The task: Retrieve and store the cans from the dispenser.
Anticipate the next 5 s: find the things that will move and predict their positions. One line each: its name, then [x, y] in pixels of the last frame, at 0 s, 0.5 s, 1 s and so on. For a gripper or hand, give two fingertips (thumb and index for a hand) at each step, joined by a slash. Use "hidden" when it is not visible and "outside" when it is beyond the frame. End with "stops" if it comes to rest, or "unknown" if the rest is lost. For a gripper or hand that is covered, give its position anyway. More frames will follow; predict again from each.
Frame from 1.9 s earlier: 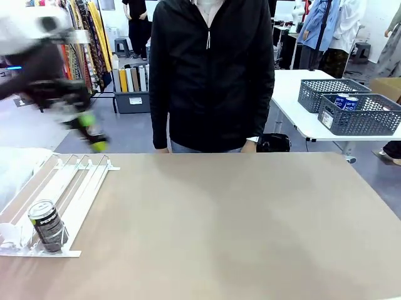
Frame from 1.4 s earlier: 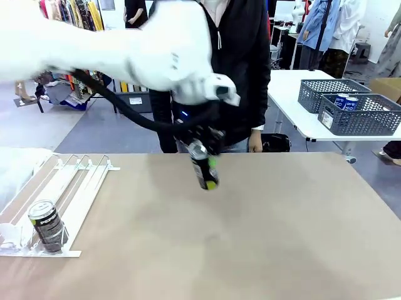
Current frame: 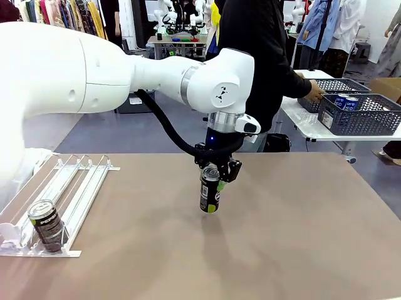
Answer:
black and lime Pepsi can: [210, 190] [212, 198] [212, 198] [212, 198] [212, 198] [212, 198] [212, 198] [212, 198] [212, 198] [212, 198] [241, 191]
gray perforated plastic basket: [333, 95] [367, 58] [335, 141] [328, 184] [331, 192] stops
human hand on the left: [324, 92]/[325, 98] [333, 58]/[348, 63] [289, 113]/[294, 123] [279, 143]/[279, 152] [249, 142]/[250, 150] [217, 138]/[219, 145] [204, 144]/[204, 151] [191, 150]/[189, 157] [205, 155]/[196, 164] [222, 176]/[211, 185] [252, 181]/[247, 190]
human hand on the right: [303, 80]/[309, 79] [332, 44]/[347, 35] [325, 108]/[341, 108] [328, 147]/[344, 150] [298, 148]/[304, 152] [264, 145]/[261, 149] [258, 149]/[258, 155] [251, 153]/[254, 160] [252, 153]/[256, 160] [260, 151]/[264, 158] [266, 150]/[271, 158]
robot's left gripper: [219, 190]/[204, 180] [224, 190]/[205, 178] [226, 184]/[203, 171] [187, 140]/[165, 139] [52, 128]/[50, 151] [16, 151]/[21, 178] [22, 147]/[25, 173] [22, 148]/[25, 174] [31, 158]/[19, 180] [35, 182]/outside [34, 178]/outside

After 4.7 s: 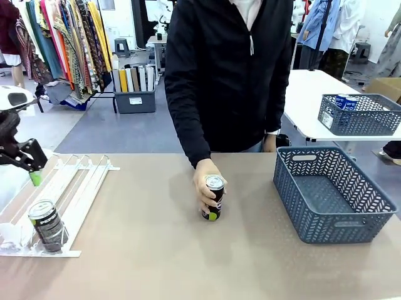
black and lime Pepsi can: [212, 198] [259, 187] [306, 176] [325, 171] stops
black and lime Pepsi can: [48, 226] [48, 226] [48, 226] [48, 226] [48, 226] [48, 226] [48, 226] [47, 224] [35, 205] [23, 183] [43, 170]
human hand on the left: [226, 189]/[216, 197] [270, 176]/[268, 185] [315, 163]/[320, 172] [301, 158]/[306, 168] [247, 159]/[248, 168] [193, 160]/[190, 168] [171, 162]/[166, 170] [172, 162]/[167, 170] [179, 161]/[175, 169] [194, 159]/[190, 167] [202, 158]/[198, 166]
human hand on the right: [264, 151]/[268, 158] [268, 150]/[272, 157] [273, 149]/[277, 157] [269, 150]/[273, 157] [259, 152]/[263, 160] [250, 154]/[254, 162] [245, 157]/[250, 165] [247, 157]/[251, 164] [252, 156]/[256, 164] [264, 156]/[268, 164] [269, 156]/[273, 164]
robot's left gripper: [37, 184]/outside [33, 178]/outside [60, 187]/[22, 190] [66, 201]/[29, 205] [64, 212]/[26, 216] [63, 217]/[25, 220] [60, 217]/[34, 219] [59, 217]/[34, 219] [41, 191]/[14, 194] [9, 150]/outside [15, 156]/outside

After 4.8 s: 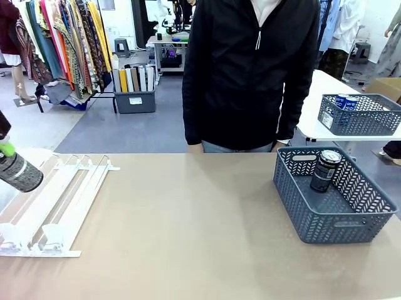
black and lime Pepsi can: [16, 171] [84, 168] [152, 166] [190, 182] [192, 188] [189, 187] [188, 189] [187, 192] [187, 193] [189, 192] [269, 148]
human hand on the left: [204, 158]/[199, 166] [200, 158]/[196, 166] [196, 158]/[192, 166] [193, 158]/[189, 166] [192, 158]/[187, 166] [191, 158]/[187, 166] [193, 157]/[189, 164] [195, 155]/[190, 163] [205, 148]/[200, 152] [201, 170]/[189, 179] [273, 133]/[271, 147]
human hand on the right: [271, 156]/[275, 164] [266, 156]/[270, 164] [261, 156]/[265, 164] [259, 156]/[263, 163] [258, 156]/[262, 163] [257, 156]/[261, 163] [256, 156]/[261, 163] [256, 156]/[260, 163] [256, 156]/[260, 163] [259, 154]/[263, 162] [264, 153]/[268, 161]
robot's left gripper: [11, 154]/outside [26, 149]/outside [144, 138]/[124, 140] [204, 181]/[186, 176] [198, 182]/[180, 176] [200, 182]/[182, 176] [205, 179]/[179, 170] [203, 159]/[175, 155] [122, 123]/[101, 143] [20, 130]/[24, 164] [16, 131]/[25, 164]

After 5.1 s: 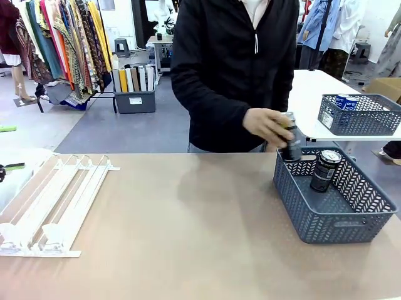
black and lime Pepsi can: [325, 171] [325, 171] [325, 171] [325, 171] [325, 171] [325, 171] [310, 149] [322, 89] [315, 72] [312, 89] [311, 93]
black and lime Pepsi can: [288, 137] [296, 153] [304, 169] [306, 172] [306, 172] [306, 172] [295, 151] [322, 91] [318, 75] [316, 91] [316, 96]
gray perforated plastic basket: [333, 194] [333, 194] [333, 194] [333, 194] [333, 194] [333, 194] [321, 170] [348, 98] [339, 76] [333, 91] [333, 95]
human hand on the left: [291, 122]/[293, 137] [258, 132]/[257, 143] [225, 143]/[222, 148] [207, 155]/[202, 161] [238, 145]/[235, 152] [277, 151]/[277, 172] [275, 137]/[285, 157] [316, 79]/[332, 89] [325, 66]/[337, 71] [320, 85]/[326, 90] [278, 129]/[276, 136]
human hand on the right: [265, 153]/[269, 161] [271, 155]/[275, 162] [277, 156]/[281, 163] [278, 156]/[282, 164] [283, 141]/[278, 148] [323, 149]/[331, 153] [309, 130]/[320, 135] [314, 76]/[324, 74] [305, 61]/[313, 59] [302, 77]/[309, 76] [275, 118]/[280, 122]

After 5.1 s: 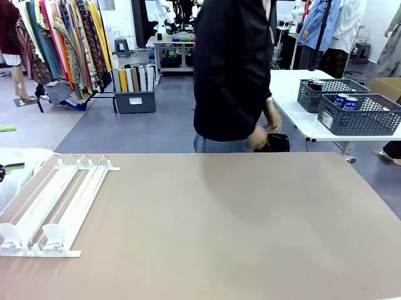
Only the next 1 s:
human hand on the left: [268, 139]/[264, 147] [225, 150]/[221, 158] [182, 162]/[178, 169]
human hand on the right: [269, 127]/[273, 133] [258, 141]/[262, 147] [247, 155]/[252, 162]

